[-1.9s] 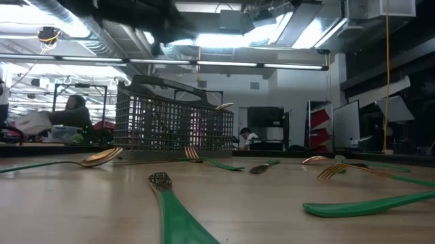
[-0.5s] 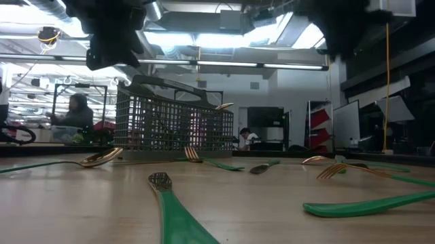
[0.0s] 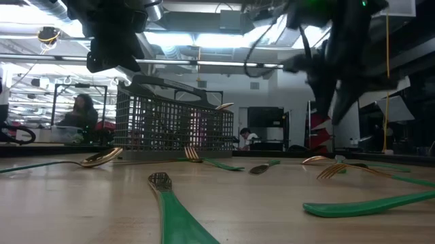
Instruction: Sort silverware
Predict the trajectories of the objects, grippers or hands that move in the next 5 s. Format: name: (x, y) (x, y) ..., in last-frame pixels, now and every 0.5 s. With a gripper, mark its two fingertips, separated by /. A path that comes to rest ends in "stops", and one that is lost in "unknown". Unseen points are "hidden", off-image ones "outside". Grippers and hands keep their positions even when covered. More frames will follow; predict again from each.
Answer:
green-handled gold knife: (341, 163) (341, 163) (341, 163) (345, 166) (339, 160) (303, 131) (249, 67) (231, 62) (219, 71) (208, 80) (209, 101)
green-handled gold spoon: (355, 163) (355, 163) (355, 163) (351, 163) (347, 163) (343, 163) stops
robot's left gripper: (138, 70)/(141, 59) (138, 70)/(141, 59) (138, 70)/(141, 59) (138, 70)/(141, 60) (138, 70)/(141, 60) (139, 70)/(141, 59) (138, 55)/(142, 43) (143, 44)/(147, 34) (145, 47)/(150, 37) stops
robot's right gripper: (320, 126)/(332, 128) (335, 156)/(348, 159) (330, 164)/(343, 168) (336, 169)/(339, 170) (330, 165)/(333, 166) (294, 134)/(297, 135) (240, 62)/(242, 64) (227, 48)/(228, 49) (212, 67)/(213, 68) (208, 88)/(209, 88) (209, 98)/(213, 99)

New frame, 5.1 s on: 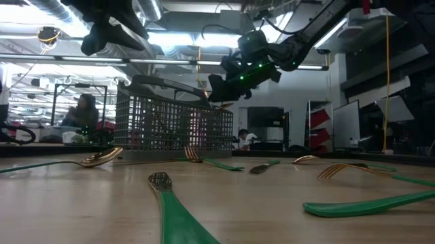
green-handled gold spoon: (63, 161) (63, 161) (63, 161) (63, 161) (64, 161) (65, 161) (65, 160) (92, 118) (170, 34) (190, 49) (199, 83)
robot's left gripper: (144, 49)/(149, 40) (135, 40)/(139, 27) (64, 59)/(72, 46) (50, 119)/(58, 113) (70, 159)/(79, 156) (64, 173)/(72, 172) (64, 174)/(65, 174) (97, 122)/(98, 122) (182, 34)/(182, 34) (193, 40)/(194, 40) (200, 76)/(200, 76)
robot's right gripper: (209, 100)/(214, 100) (218, 77)/(223, 78) (226, 47)/(229, 52) (231, 15)/(231, 24) (233, 20)/(233, 29) (233, 20)/(233, 29) (233, 20)/(233, 28) (232, 19)/(232, 28) (232, 18)/(232, 26) (231, 14)/(231, 22) (231, 15)/(231, 22)

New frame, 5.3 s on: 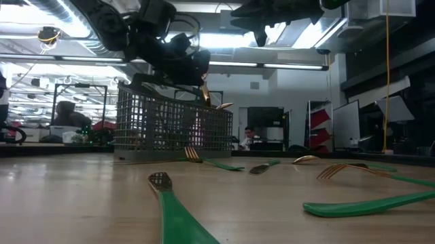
green-handled gold spoon: (205, 103) (206, 122) (206, 122) (206, 123) stops
green-handled gold fork: (211, 161) (211, 161) (215, 161) (219, 162) (219, 162) (219, 162) (213, 143) (204, 119) (192, 53) (161, 12) (150, 46)
green-handled gold knife: (264, 167) (264, 167) (264, 167) (264, 167) (264, 167) (264, 167) (271, 165) (278, 164) (282, 163) stops
green-handled gold knife: (160, 161) (160, 161) (168, 162) (173, 162) stops
robot's left gripper: (202, 84)/(203, 83) (201, 83)/(208, 81) (205, 55)/(211, 50) (183, 25)/(188, 17) (147, 48)/(152, 40) (144, 50)/(149, 43) (143, 52)/(148, 45) (132, 47)/(136, 39) (127, 44)/(132, 36) stops
robot's right gripper: (231, 15)/(231, 23) (234, 23)/(234, 31) (235, 34)/(235, 42) (225, 74)/(230, 80) (209, 132)/(216, 137) (207, 162)/(215, 165) (212, 164)/(213, 164) (198, 129)/(199, 130) (172, 34)/(173, 35) (162, 1)/(162, 2) (149, 46)/(149, 46)

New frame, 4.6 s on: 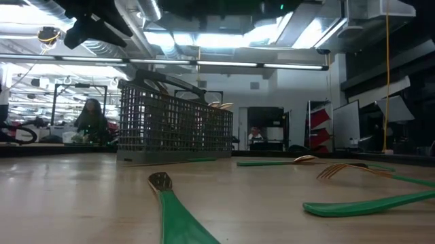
green-handled gold fork: (154, 5) (149, 56) (144, 68) (152, 94) (160, 108) stops
robot's left gripper: (127, 45)/(132, 36) (127, 45)/(132, 36) (127, 45)/(132, 36) (127, 45)/(132, 36) (131, 40)/(136, 31) (141, 17)/(144, 2) outside outside (123, 39)/(175, 14) (149, 165)/(187, 152) (138, 170)/(176, 157)
robot's right gripper: (160, 6)/(161, 7) (147, 53)/(148, 54) (146, 68)/(147, 68) (146, 72)/(150, 75) (167, 46)/(170, 51) (204, 21)/(205, 27) (243, 25)/(244, 31) (257, 35)/(257, 41) (272, 43)/(272, 49) stops

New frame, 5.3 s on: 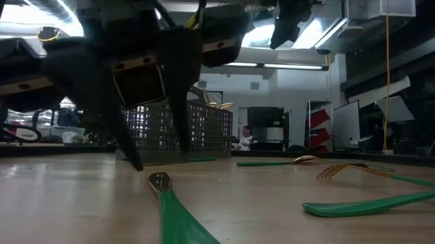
green-handled gold knife: (175, 211) (175, 211) (197, 212) (155, 203) (114, 194) (77, 186) (59, 181) stops
robot's left gripper: (142, 164)/(181, 151) (153, 159)/(196, 144) (154, 201)/(197, 184) (167, 199)/(182, 193) (152, 201)/(152, 201) (104, 157)/(105, 157) (102, 153)/(105, 153) (73, 163)/(98, 161) (73, 177)/(93, 176) (68, 178)/(72, 178) (78, 175)/(84, 175)
robot's right gripper: (272, 43)/(271, 49) (271, 43)/(270, 48) (271, 43)/(270, 48) (271, 43)/(270, 48) (271, 43)/(270, 48) (269, 33)/(268, 39) (267, 25)/(266, 31) (270, 26)/(268, 32) stops

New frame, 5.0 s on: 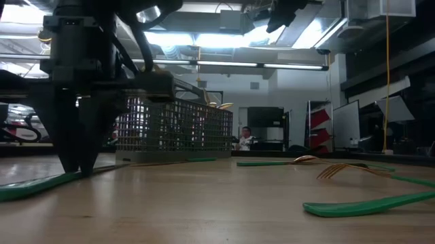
green-handled gold knife: (56, 181) (51, 165) (48, 174) (45, 184) (43, 190) (43, 190) (43, 190) (43, 190) (45, 188) (52, 187) (60, 189)
robot's left gripper: (78, 175)/(84, 175) (83, 164)/(91, 164) (46, 161)/(55, 160) (62, 158)/(68, 157) (74, 161)/(88, 159) (55, 168)/(82, 165) (55, 191)/(80, 188) (57, 193)/(81, 190) (63, 192)/(68, 192) (67, 187)/(71, 186) (97, 171)/(97, 171)
robot's right gripper: (269, 27)/(267, 33) (269, 28)/(267, 33) (269, 28)/(267, 33) (269, 28)/(267, 33) (269, 28)/(267, 33) (270, 28)/(268, 33) (270, 28)/(268, 33) (291, 7)/(289, 11) outside (297, 47)/(295, 53) (296, 54)/(294, 60)

